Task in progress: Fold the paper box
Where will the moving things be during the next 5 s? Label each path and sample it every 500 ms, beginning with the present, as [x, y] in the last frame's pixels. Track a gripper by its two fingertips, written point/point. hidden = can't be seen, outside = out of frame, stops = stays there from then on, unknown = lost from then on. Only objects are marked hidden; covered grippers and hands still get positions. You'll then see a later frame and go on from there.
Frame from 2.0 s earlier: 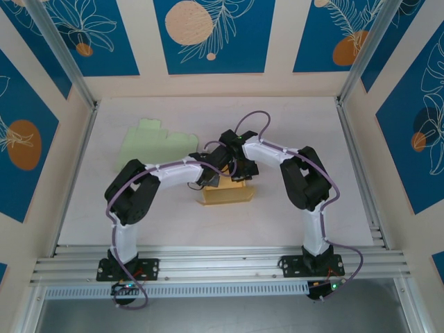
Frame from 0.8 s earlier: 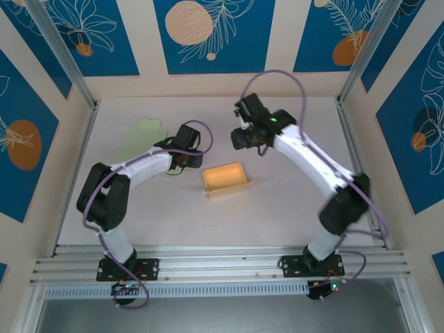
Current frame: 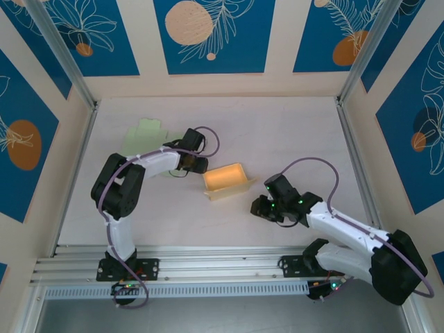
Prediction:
orange paper box: [226, 182] [228, 189] [240, 173] [243, 167] [243, 167] [242, 167] [242, 167] [241, 166] [244, 157] [244, 149] [242, 147]
robot's left gripper: [197, 166]/[204, 167] [198, 180]/[205, 181] [216, 188]/[222, 188] [201, 167]/[212, 170] [210, 136]/[220, 146] [224, 136]/[230, 147] [228, 145]/[231, 151] [232, 148]/[232, 148] [229, 142]/[230, 142] [225, 138]/[226, 138] [226, 135]/[227, 135]
robot's right gripper: [253, 210]/[259, 212] [243, 192]/[248, 195] [244, 156]/[249, 159] [274, 156]/[281, 159] [284, 168]/[294, 172] [271, 172]/[284, 175] [262, 165]/[274, 167] [262, 163]/[266, 163] [265, 147]/[266, 147] [260, 133]/[262, 133] [259, 133]/[261, 133]

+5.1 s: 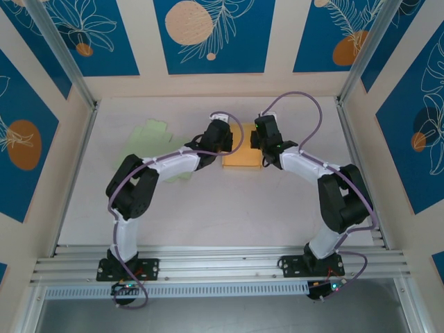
orange paper box: [242, 146] [241, 148] [236, 158] [234, 158] [234, 159] [232, 160] [229, 165] [226, 166] [224, 166] [222, 166] [219, 165]
robot's left gripper: [226, 135]/[227, 135] [225, 142]/[226, 142] [219, 155]/[230, 155] [205, 165]/[223, 167] [196, 137]/[218, 142] [216, 140]/[232, 150] [213, 146]/[230, 155] [210, 152]/[227, 160] [202, 149]/[221, 156] [197, 162]/[210, 164] [199, 160]/[203, 159]
robot's right gripper: [259, 133]/[261, 133] [258, 140]/[260, 140] [256, 151]/[258, 151] [256, 156]/[258, 156] [254, 161]/[256, 160] [253, 163]/[256, 163] [249, 169]/[264, 166] [252, 163]/[270, 161] [244, 155]/[258, 156] [240, 159]/[253, 161] [235, 158]/[245, 163]

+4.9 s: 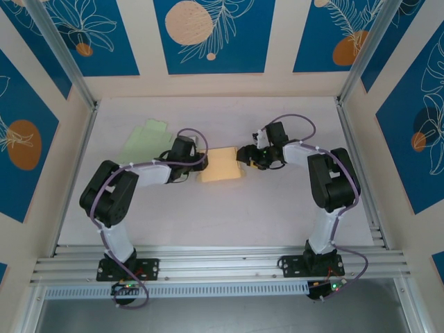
orange paper box: [220, 165] [215, 164] [215, 163] [219, 163] [225, 169] [229, 173] [230, 176] stops
robot's left gripper: [199, 161]/[205, 160] [197, 157]/[197, 157] [197, 156]/[197, 156] [189, 158]/[200, 157] [215, 166]/[223, 192] [212, 167]/[215, 187] [214, 173]/[215, 185] [213, 174]/[214, 186] [216, 175]/[217, 185] stops
robot's right gripper: [236, 159]/[247, 163] [231, 157]/[240, 163] [227, 159]/[233, 164] [232, 159]/[237, 164] [240, 162]/[244, 170] [240, 171]/[244, 179] [240, 170]/[246, 183] [262, 160]/[269, 172] [257, 166]/[269, 167] [251, 165]/[262, 163] [250, 167]/[257, 166]

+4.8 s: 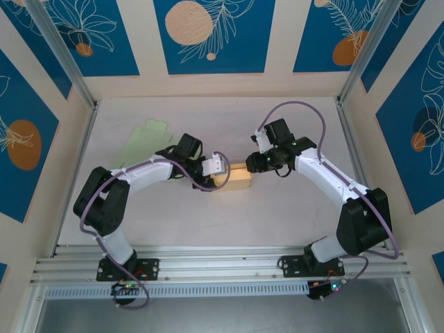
robot's left gripper: [217, 174]/[218, 185] [217, 173]/[218, 185] [216, 173]/[218, 184] [216, 171]/[218, 185] [212, 160]/[218, 180] [196, 151]/[206, 161] [196, 164]/[204, 168] [200, 170]/[206, 173] [205, 170]/[206, 171] [208, 170]/[210, 171] [210, 175]/[212, 175]

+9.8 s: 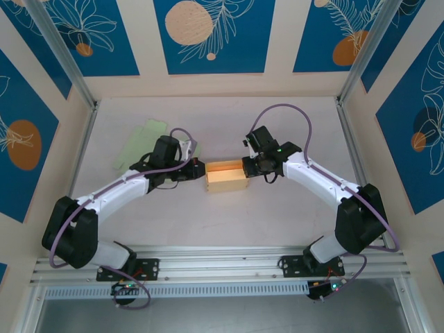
robot's left gripper: [207, 171]/[207, 170] [206, 174]/[206, 174] [206, 180]/[208, 180] [197, 176]/[210, 177] [198, 162]/[211, 162] [207, 167]/[214, 167] [210, 169]/[213, 169] [209, 172]/[212, 172] [209, 174]/[212, 174] [212, 173]/[215, 173] [211, 174]/[217, 174]
robot's right gripper: [247, 168]/[250, 168] [247, 169]/[249, 168] [249, 170]/[250, 170] [250, 171]/[251, 171] [249, 171]/[250, 171] [249, 171]/[249, 171] [249, 172]/[250, 172] [249, 177]/[254, 176] [244, 179]/[260, 177] [243, 175]/[258, 177] [245, 175]/[254, 178]

